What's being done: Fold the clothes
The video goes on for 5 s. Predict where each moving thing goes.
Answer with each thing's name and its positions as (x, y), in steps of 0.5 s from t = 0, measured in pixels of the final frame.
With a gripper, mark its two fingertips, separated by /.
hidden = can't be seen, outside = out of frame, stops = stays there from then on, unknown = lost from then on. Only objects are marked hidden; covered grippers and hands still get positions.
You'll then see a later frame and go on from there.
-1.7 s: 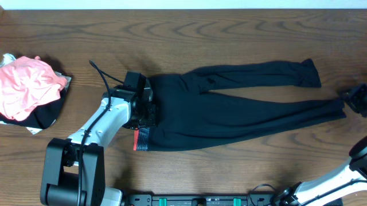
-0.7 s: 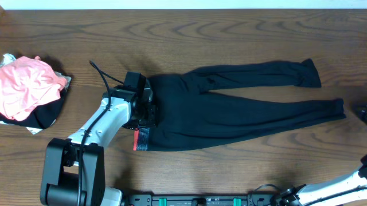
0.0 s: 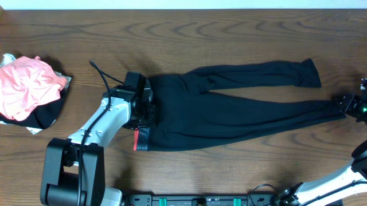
black leggings with red waistband: (222, 108) (223, 108) (225, 106) (225, 105) (225, 105) (225, 105) (226, 105) (230, 109) stops
robot's left gripper: (145, 123)/(158, 123) (145, 123)/(158, 123) (145, 123)/(158, 123) (145, 123)/(158, 123) (145, 123)/(158, 123) (145, 123)/(158, 123) (145, 123)/(158, 123) (145, 121)/(158, 121) (146, 119)/(159, 119) (145, 89)/(162, 89) (146, 86)/(162, 86)
robot's right gripper: (335, 97)/(342, 101) (341, 100)/(341, 100) (346, 85)/(347, 86) (338, 87)/(347, 94) (354, 101)/(360, 106) (342, 98)/(348, 102) (340, 102)/(340, 102) (354, 128)/(355, 130) (355, 131)/(357, 136) outside (300, 61)/(312, 64)

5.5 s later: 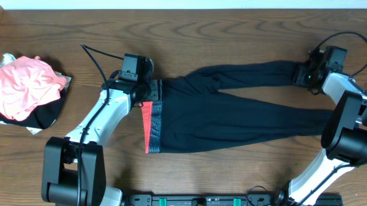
robot's left gripper: (146, 91)/(163, 91) (146, 95)/(162, 95) (151, 71)/(168, 70) (162, 73)/(177, 70) (158, 85)/(173, 82) (154, 75)/(169, 70) (160, 84)/(174, 77) (166, 84)/(179, 77) (173, 79)/(174, 78) (166, 72)/(167, 71) (158, 53)/(160, 52)
robot's right gripper: (294, 74)/(307, 78) (316, 82)/(331, 88) (324, 87)/(339, 94) (319, 89)/(335, 97) (318, 91)/(334, 98) stops

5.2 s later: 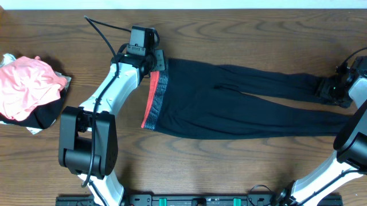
robot's left gripper: (155, 60)/(158, 60) (147, 80)/(150, 80) (152, 80)/(155, 79) (154, 65)/(158, 64) (152, 70)/(157, 70) (152, 71)/(157, 70) (151, 69)/(158, 69) (150, 71)/(158, 70) (154, 55)/(163, 54) (145, 59)/(155, 58) (152, 50)/(163, 50)
robot's right gripper: (316, 93)/(333, 99) (316, 93)/(333, 100) (316, 93)/(333, 100) (313, 94)/(329, 99) (265, 62)/(280, 58) (234, 70)/(248, 63) (200, 94)/(212, 86) (198, 107)/(209, 100) (194, 115)/(205, 107) (192, 118)/(203, 110) (194, 117)/(205, 110)

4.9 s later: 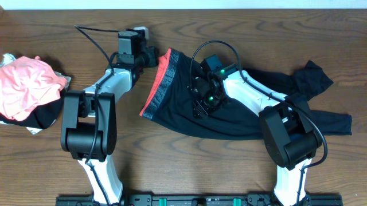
robot's left gripper: (150, 50)/(160, 50) (158, 56)/(165, 56) (159, 50)/(159, 50) (145, 47)/(146, 47) (151, 60)/(151, 60) (166, 64)/(168, 64) (163, 67)/(165, 67) (161, 68)/(168, 70) (168, 73)/(169, 73) (168, 72)/(168, 72) (160, 71)/(161, 71)
robot's right gripper: (194, 117)/(205, 110) (194, 117)/(205, 110) (195, 116)/(205, 110) (195, 116)/(205, 110) (196, 115)/(208, 108) (201, 111)/(213, 105) stops

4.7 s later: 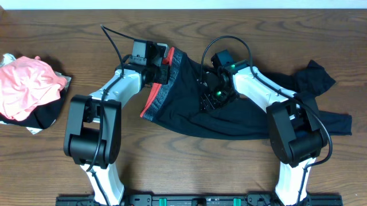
black leggings with red waistband: (228, 101) (229, 102) (229, 102) (231, 102) (233, 103) (240, 103) (248, 102) stops
robot's left gripper: (167, 72)/(168, 72) (148, 72)/(149, 72) (149, 88)/(149, 88) (148, 102)/(149, 102) (153, 119)/(153, 119) (149, 142)/(149, 142) (153, 109)/(154, 109) (171, 88)/(172, 88) (190, 94)/(190, 94) (184, 115)/(185, 115) (175, 123)/(177, 123)
robot's right gripper: (201, 111)/(214, 105) (201, 111)/(214, 105) (201, 111)/(214, 105) (203, 112)/(217, 105) (204, 111)/(219, 104) (211, 106)/(230, 100) (214, 107)/(233, 102) (208, 118)/(227, 109) (242, 97)/(263, 96) (245, 118)/(265, 119) (257, 115)/(278, 119)

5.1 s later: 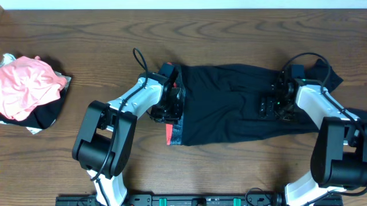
black leggings with red waistband: (247, 105) (246, 106) (245, 107) (245, 107) (244, 107) (246, 107) (253, 107) stops
robot's left gripper: (175, 123)/(177, 124) (164, 128)/(165, 128) (163, 95)/(163, 95) (175, 91)/(176, 91) (178, 93)/(179, 94) (177, 95)/(178, 95) (178, 95)/(179, 95) (188, 63)/(189, 63) (191, 68)/(192, 68) (187, 71)/(194, 72) (189, 66)/(198, 67)
robot's right gripper: (260, 115)/(281, 119) (264, 116)/(286, 122) (278, 74)/(306, 80) (321, 69)/(347, 80) (307, 74)/(324, 80) (320, 72)/(341, 82) (339, 75)/(360, 91) (338, 69)/(357, 86) (327, 61)/(349, 77) (323, 62)/(346, 77) (322, 63)/(345, 78)

